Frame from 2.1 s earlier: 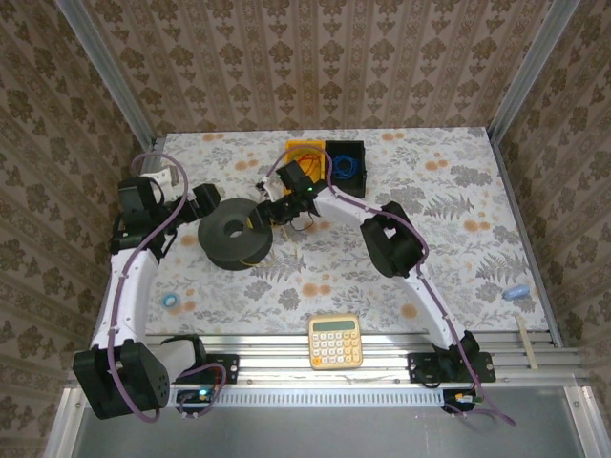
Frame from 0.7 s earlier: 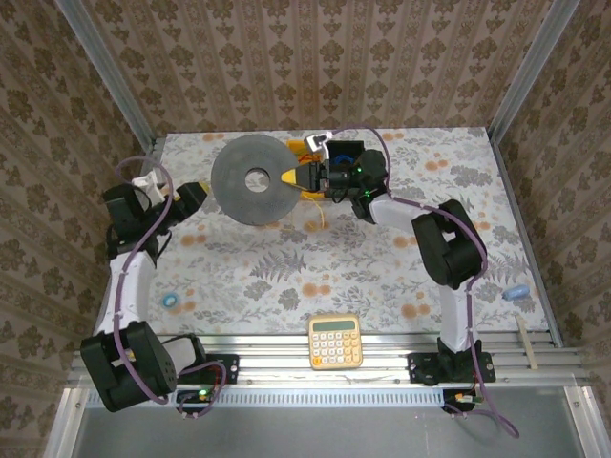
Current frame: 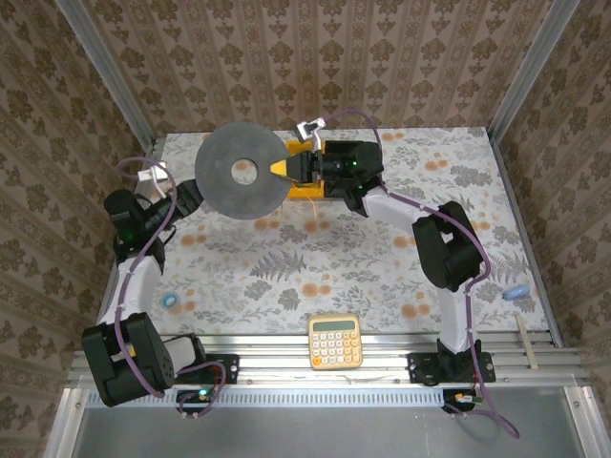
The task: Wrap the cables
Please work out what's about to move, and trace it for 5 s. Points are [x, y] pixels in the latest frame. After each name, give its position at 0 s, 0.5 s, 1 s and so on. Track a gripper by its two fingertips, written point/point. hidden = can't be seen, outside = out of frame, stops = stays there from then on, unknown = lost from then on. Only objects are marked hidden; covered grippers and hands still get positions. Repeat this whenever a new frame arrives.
dark grey spool: [243, 171] [245, 170] [233, 153] [221, 136] [208, 119] [215, 121] [222, 123] [220, 122] [220, 127] [235, 145] [254, 170]
thin yellow cable: [281, 194] [282, 194] [264, 177] [247, 161] [229, 145] [234, 147] [239, 149] [229, 151] [226, 160] [226, 171] [245, 183]
robot's left gripper: [206, 184]/[211, 180] [216, 179]/[216, 179] [198, 152]/[199, 151] [184, 140]/[185, 139] [180, 140]/[180, 139] [190, 142]/[190, 141] [194, 142]/[194, 141] [192, 142]/[193, 141] [192, 144]/[193, 143] [210, 153]/[211, 153] [233, 164]/[235, 163]
robot's right gripper: [273, 168]/[272, 168] [273, 168]/[273, 168] [299, 164]/[304, 164] [303, 190]/[314, 192] [284, 182]/[295, 183] [275, 166]/[285, 167] [278, 163]/[280, 163] [277, 185]/[277, 185] [272, 239]/[272, 239] [250, 233]/[250, 232] [256, 195]/[256, 194]

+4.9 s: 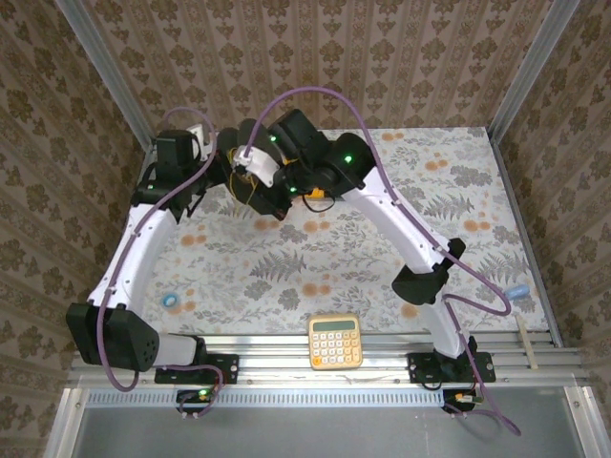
dark grey spool: [251, 164] [265, 191] [272, 206] [274, 205] [259, 176] [246, 172] [239, 184] [237, 188] [237, 184] [245, 182] [252, 180]
thin yellow cable: [243, 181] [255, 188] [272, 190] [281, 189] [259, 179] [240, 181] [228, 186] [225, 191] [227, 186] [238, 187] [248, 186]
robot's left gripper: [226, 164]/[227, 164] [248, 182]/[249, 183] [255, 197]/[256, 197] [258, 195]/[259, 195] [228, 166]/[229, 166] [214, 164]/[215, 164] [205, 172]/[206, 172] [199, 176]/[200, 176] [207, 170]/[209, 170] [221, 166]/[222, 165] [233, 161]/[234, 161]
robot's right gripper: [251, 204]/[252, 203] [270, 178]/[271, 177] [309, 172]/[310, 172] [333, 186]/[334, 186] [318, 194]/[319, 193] [296, 216]/[296, 216] [305, 230]/[306, 230] [301, 234]/[302, 233] [272, 248]/[273, 248] [257, 240]/[257, 239] [248, 224]/[249, 224]

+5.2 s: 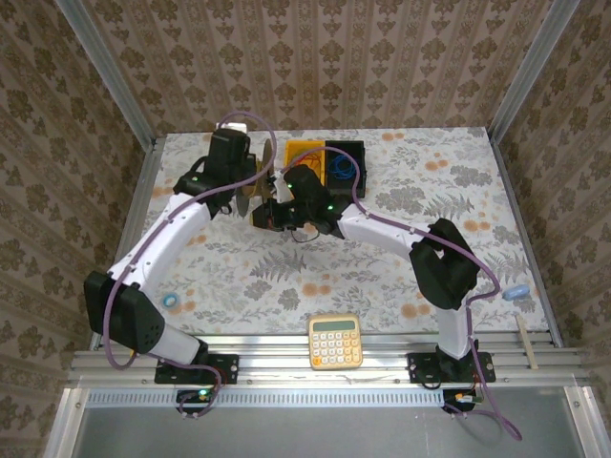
dark grey spool: [255, 179] [270, 178] [278, 183] [273, 187] [310, 176] [319, 181] [320, 194] [329, 223] [325, 242] [320, 240] [323, 244]
thin yellow cable: [251, 186] [264, 185] [272, 187] [266, 190] [295, 186] [302, 188] [306, 199] [317, 229] [314, 249] [308, 248] [310, 253]
robot's left gripper: [239, 161]/[241, 161] [254, 155]/[255, 156] [263, 161]/[265, 161] [250, 161]/[252, 162] [285, 149]/[285, 149] [292, 159]/[292, 159] [272, 163]/[285, 161] [203, 175]/[236, 172] [201, 192]/[235, 190] [203, 195]/[236, 193] [208, 201]/[241, 200]
robot's right gripper: [249, 222]/[250, 222] [253, 209]/[256, 211] [253, 194]/[257, 197] [290, 194]/[307, 192] [341, 207]/[359, 203] [335, 196]/[344, 190] [336, 198]/[336, 197] [346, 235]/[347, 236] [340, 238]/[340, 238] [336, 238]/[337, 238] [338, 244]/[349, 247]

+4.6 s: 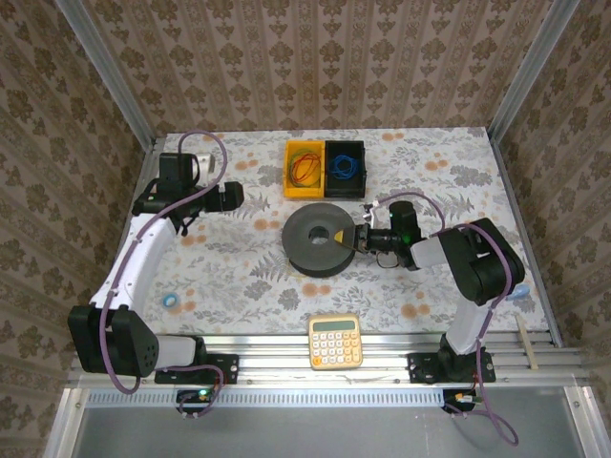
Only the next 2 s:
robot's left gripper: [204, 196]/[237, 194] [206, 201]/[240, 199] [190, 206]/[227, 204] [171, 222]/[205, 218] [171, 223]/[204, 219]
robot's right gripper: [337, 239]/[338, 240] [339, 246]/[355, 250] [372, 250]/[399, 251] [410, 223]/[445, 223] [409, 214]/[441, 214]

